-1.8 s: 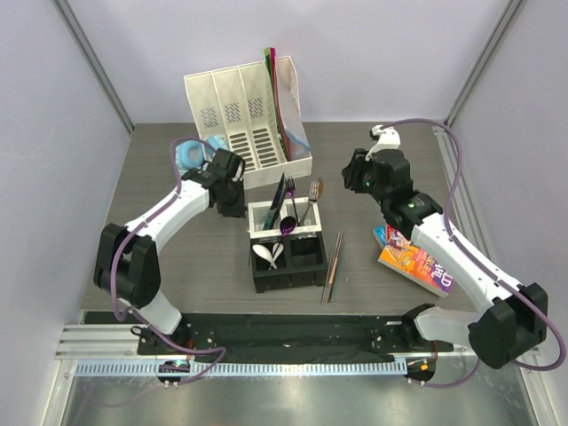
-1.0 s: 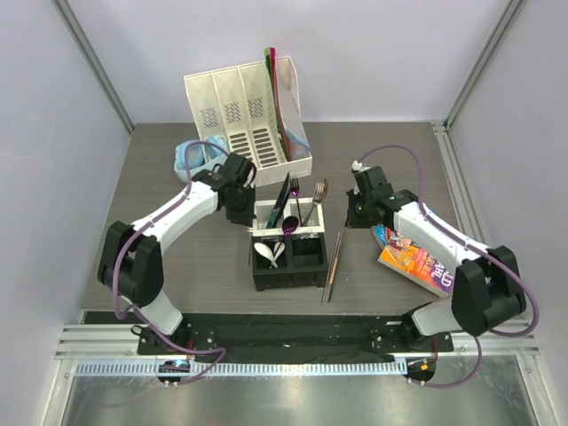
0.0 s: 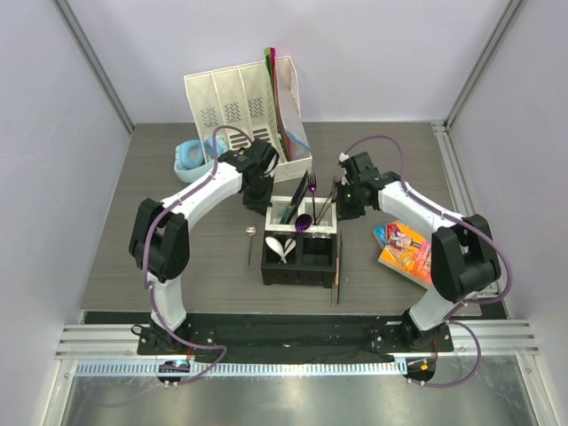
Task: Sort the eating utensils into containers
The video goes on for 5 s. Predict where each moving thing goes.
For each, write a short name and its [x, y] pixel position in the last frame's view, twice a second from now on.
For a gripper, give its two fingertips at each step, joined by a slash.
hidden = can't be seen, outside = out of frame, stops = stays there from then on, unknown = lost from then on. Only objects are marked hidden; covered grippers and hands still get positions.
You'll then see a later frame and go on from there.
small silver spoon: [250, 245] [250, 245] [250, 245] [250, 245] [250, 245] [250, 245] [251, 247] [245, 225] [256, 214] [269, 222] [284, 226]
robot's left gripper: [267, 215]/[267, 215] [268, 209]/[268, 209] [257, 208]/[261, 208] [245, 228]/[252, 228] [247, 237]/[254, 237] [247, 239]/[254, 239] [253, 244]/[253, 244] [239, 223]/[239, 223] [261, 208]/[261, 208] [272, 216]/[272, 216] [288, 219]/[288, 219]
robot's right gripper: [334, 219]/[334, 219] [334, 212]/[334, 212] [333, 198]/[346, 199] [341, 205]/[354, 207] [345, 210]/[357, 213] [355, 209]/[367, 212] [357, 215]/[368, 219] [355, 212]/[366, 216] [354, 223]/[365, 228] stops

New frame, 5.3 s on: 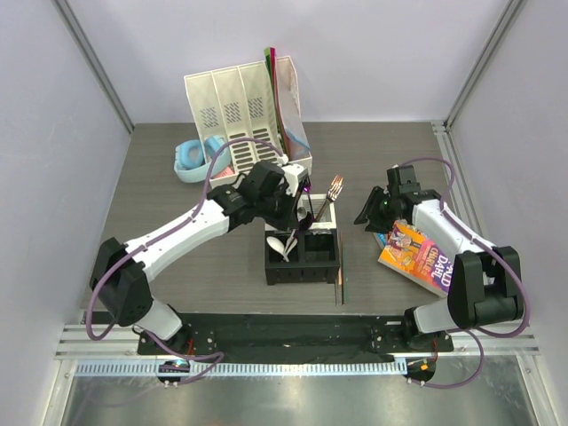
black and white utensil caddy: [302, 241] [302, 241] [302, 241] [294, 241] [285, 242] [281, 244] stops
small silver spoon: [296, 229] [289, 238] [282, 247] [275, 248] [267, 249] [262, 251] stops
copper chopstick: [340, 262] [340, 262] [340, 262] [340, 262] [340, 262] [340, 262] [340, 262] [340, 262] [340, 262] [340, 261] [335, 251]
dark brown chopstick: [342, 270] [342, 270] [342, 270] [342, 270] [342, 270] [342, 270] [342, 270] [342, 270] [342, 270] [341, 270] [328, 277]
robot's left gripper: [298, 224]/[298, 224] [278, 238]/[278, 238] [276, 232]/[281, 234] [247, 203]/[257, 206] [235, 227]/[246, 229] [225, 237]/[232, 238] [230, 230]/[238, 231] [240, 230]/[246, 230] stops
robot's right gripper: [356, 222]/[366, 228] [352, 222]/[361, 228] [352, 217]/[361, 224] [345, 222]/[358, 232] [313, 231]/[328, 237] [297, 224]/[312, 229] [311, 231]/[331, 233] [337, 251]/[360, 252] [334, 262]/[357, 263] [333, 268]/[352, 268] [341, 269]/[341, 269]

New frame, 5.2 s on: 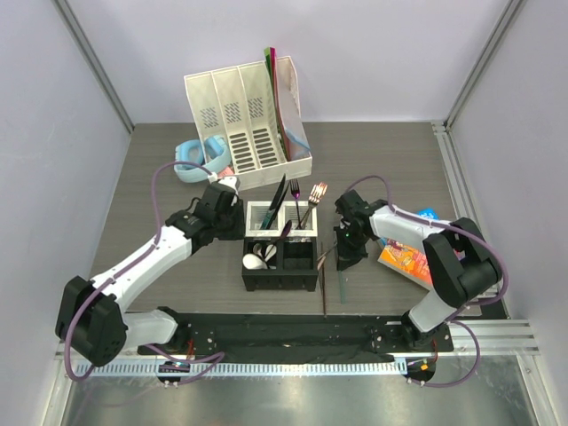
copper chopstick: [334, 248] [346, 260] [347, 260] [347, 259] [346, 259] [346, 252] [345, 243] [347, 227] [341, 208] [325, 221] [319, 223]
dark brown chopstick: [324, 280] [332, 287] [333, 288] [333, 288] [333, 288] [333, 288] [319, 285] stops
robot's right gripper: [340, 269]/[340, 269] [343, 259]/[343, 259] [334, 251]/[351, 252] [343, 246]/[356, 254] [343, 259]/[356, 268] [340, 255]/[343, 258] [343, 248]/[343, 249] [346, 229]/[346, 229] [340, 209]/[340, 209] [324, 222]/[324, 222] [315, 216]/[315, 216]

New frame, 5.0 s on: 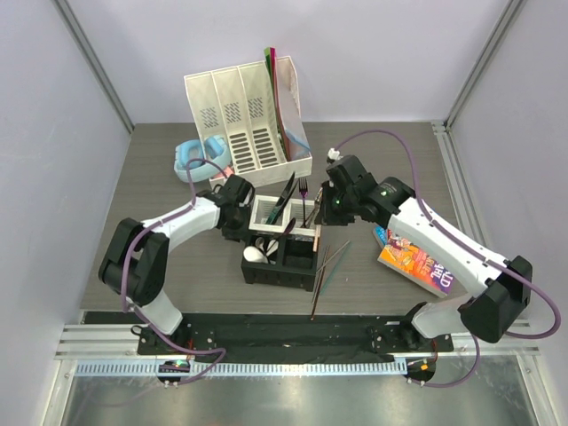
copper chopstick: [319, 222] [315, 231] [311, 239] [310, 242] [314, 244] stops
teal chopstick: [335, 267] [335, 267] [335, 267] [335, 267] [335, 267] [335, 267] [335, 267] [336, 268] [338, 273] [351, 281] [352, 282]
silver chopstick: [332, 257] [333, 259] [335, 261] [335, 261] [335, 261] [335, 261] [335, 261] [335, 263] [337, 270] [348, 276] [351, 279]
robot's right gripper: [318, 222]/[318, 222] [307, 213]/[308, 213] [310, 238]/[311, 238] [304, 240]/[315, 240] [340, 227]/[352, 229] [340, 248]/[357, 251] [335, 256]/[351, 258] [335, 259]/[349, 262] [339, 265]/[341, 265] [349, 265]/[349, 265] [347, 269]/[362, 271]

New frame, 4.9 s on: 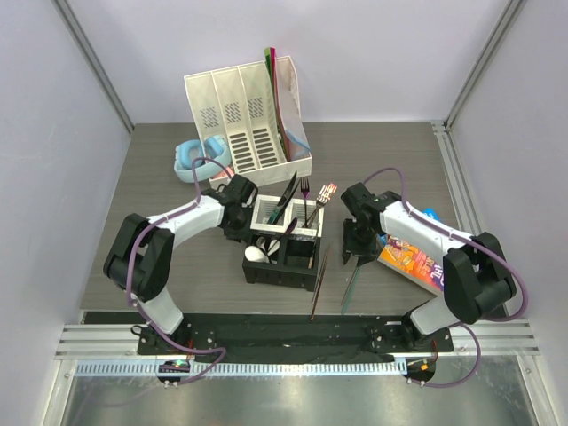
teal chopstick: [352, 282] [352, 282] [351, 280] [348, 276] [344, 261] [342, 228] [340, 215] [323, 211] [311, 215] [312, 227] [312, 232]
silver chopstick: [351, 279] [351, 279] [349, 276] [347, 272] [343, 253] [353, 178] [395, 143] [413, 158] [424, 179] [429, 193] [430, 201]
robot's right gripper: [345, 263]/[358, 265] [350, 280]/[364, 282] [355, 285]/[355, 285] [348, 273]/[349, 273] [344, 258]/[345, 258] [343, 226]/[344, 226] [341, 215]/[342, 216] [329, 195]/[330, 195] [309, 212]/[310, 212] [309, 224]/[310, 224] [304, 222]/[318, 222]

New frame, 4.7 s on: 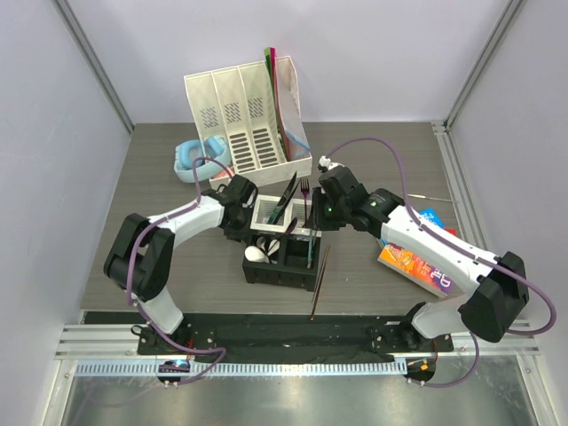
teal chopstick: [312, 232] [312, 232] [312, 242] stops
robot's right gripper: [308, 224]/[313, 224] [307, 217]/[323, 217] [313, 212]/[327, 213] [386, 174]/[401, 183] [448, 200]/[453, 213] [433, 189]/[437, 202] [426, 193]/[429, 204] [423, 196]/[425, 207] [415, 198]/[415, 201] [408, 191]/[409, 202] [409, 192]/[410, 204]

